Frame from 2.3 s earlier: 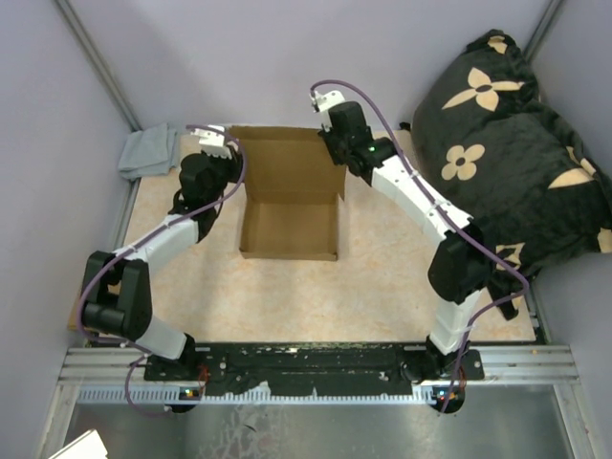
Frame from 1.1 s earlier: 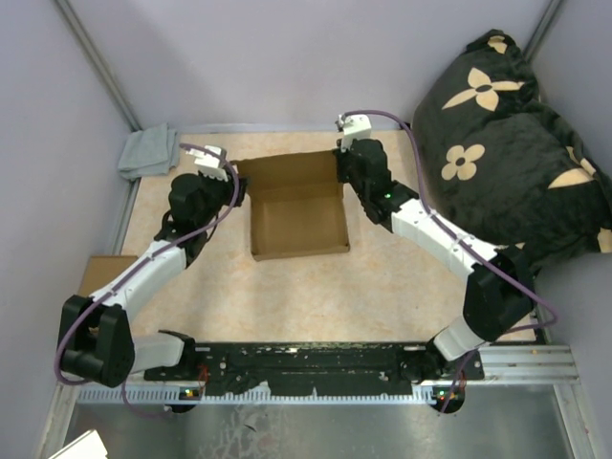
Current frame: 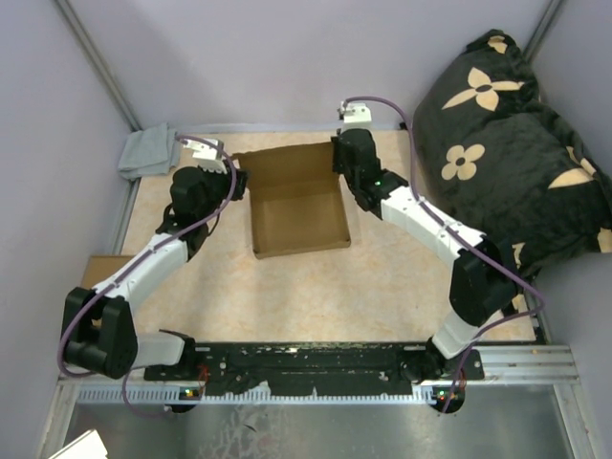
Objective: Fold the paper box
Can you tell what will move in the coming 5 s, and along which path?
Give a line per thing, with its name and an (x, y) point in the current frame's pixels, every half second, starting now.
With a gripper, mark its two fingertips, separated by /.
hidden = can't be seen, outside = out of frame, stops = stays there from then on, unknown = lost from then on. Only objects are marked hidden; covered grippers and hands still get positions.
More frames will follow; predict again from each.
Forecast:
brown cardboard box: (295, 199) (295, 213) (300, 232) (302, 236) (302, 237) (301, 220) (301, 203) (300, 192) stops
robot's left gripper: (245, 171)/(250, 172) (244, 189)/(253, 191) (217, 225)/(229, 227) (233, 173)/(252, 170) (241, 245)/(259, 242) (254, 232)/(271, 230) (257, 178)/(273, 176) (244, 190)/(266, 186) (233, 210)/(255, 207) (250, 212)/(271, 211) (256, 216)/(276, 215)
robot's right gripper: (339, 149)/(340, 149) (338, 182)/(345, 181) (357, 230)/(373, 228) (329, 166)/(355, 162) (329, 223)/(353, 219) (331, 226)/(352, 224) (324, 189)/(344, 188) (326, 184)/(350, 183) (341, 198)/(367, 196) (337, 204)/(360, 202) (334, 213)/(356, 211)

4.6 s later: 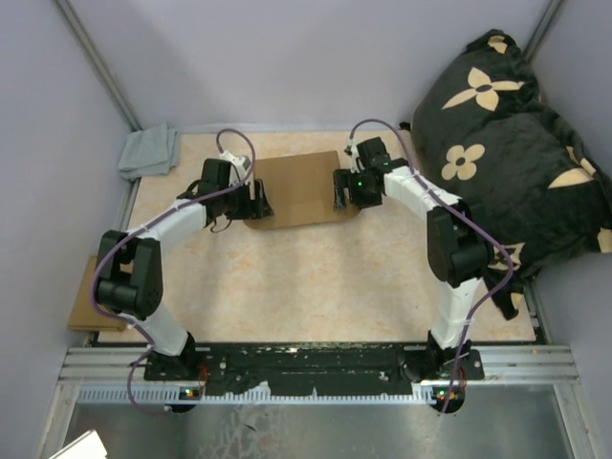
brown cardboard box: (299, 190) (299, 189) (299, 190) (300, 190) (300, 191) (302, 192) (305, 196) (306, 199) stops
robot's left gripper: (251, 214)/(272, 213) (258, 215)/(277, 214) (260, 217)/(278, 216) (250, 222)/(272, 221) (255, 219)/(275, 219) (259, 220)/(274, 219) (259, 223)/(271, 221) (262, 224)/(269, 222) (263, 227)/(267, 225) (258, 231)/(268, 227) (252, 231)/(266, 227)
robot's right gripper: (336, 209)/(359, 206) (333, 215)/(354, 213) (333, 221)/(353, 219) (332, 207)/(354, 205) (327, 210)/(347, 207) (329, 211)/(348, 209) (334, 217)/(350, 216) (337, 223)/(354, 222) (339, 224)/(357, 224) (346, 233)/(366, 232) (339, 222)/(358, 221)

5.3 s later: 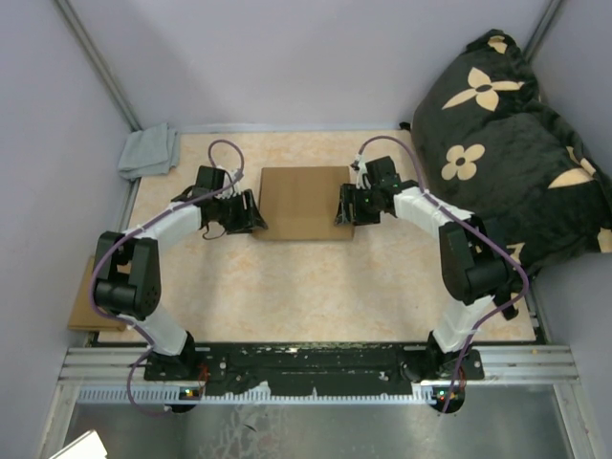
brown cardboard box: (305, 204) (306, 204) (307, 205) (307, 206) (307, 208) (306, 208) (307, 207) (308, 206) (308, 206) (309, 211) (306, 221)
robot's left gripper: (253, 230)/(267, 227) (260, 230)/(269, 228) (261, 228)/(268, 225) (260, 234)/(267, 232) (259, 233)/(267, 230) (260, 236)/(267, 233) (259, 238)/(266, 235) (255, 235)/(263, 234) (270, 227)/(270, 227) (275, 244)/(275, 244) (269, 243)/(269, 243)
robot's right gripper: (336, 223)/(354, 223) (336, 230)/(353, 230) (338, 226)/(353, 226) (338, 234)/(354, 234) (337, 234)/(352, 235) (338, 234)/(353, 235) (339, 235)/(355, 235) (341, 229)/(358, 228) (332, 163)/(333, 163) (316, 170)/(317, 170) (304, 188)/(306, 188)

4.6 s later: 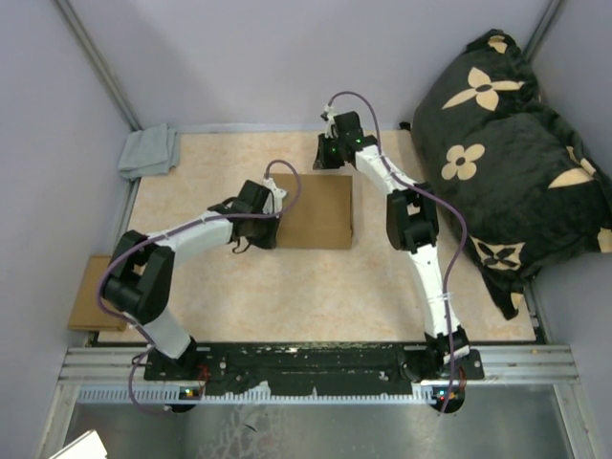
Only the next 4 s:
brown cardboard box: (310, 211) (305, 223) (301, 234) (307, 241) (307, 242) (306, 244) (307, 248) (295, 236) (295, 230)
robot's left gripper: (275, 246)/(275, 246) (268, 243)/(268, 243) (286, 258)/(288, 259) (311, 248)/(313, 249) (352, 258)/(353, 259) (352, 276)/(353, 277) (355, 272)/(355, 272) (334, 269)/(338, 273) (329, 245)/(338, 254)
robot's right gripper: (313, 169)/(315, 169) (304, 191)/(305, 191) (297, 201)/(299, 201) (296, 205)/(299, 204) (345, 183)/(348, 184) (329, 198)/(332, 199) (326, 206)/(329, 205) (331, 201)/(335, 200) (335, 176)/(363, 176)

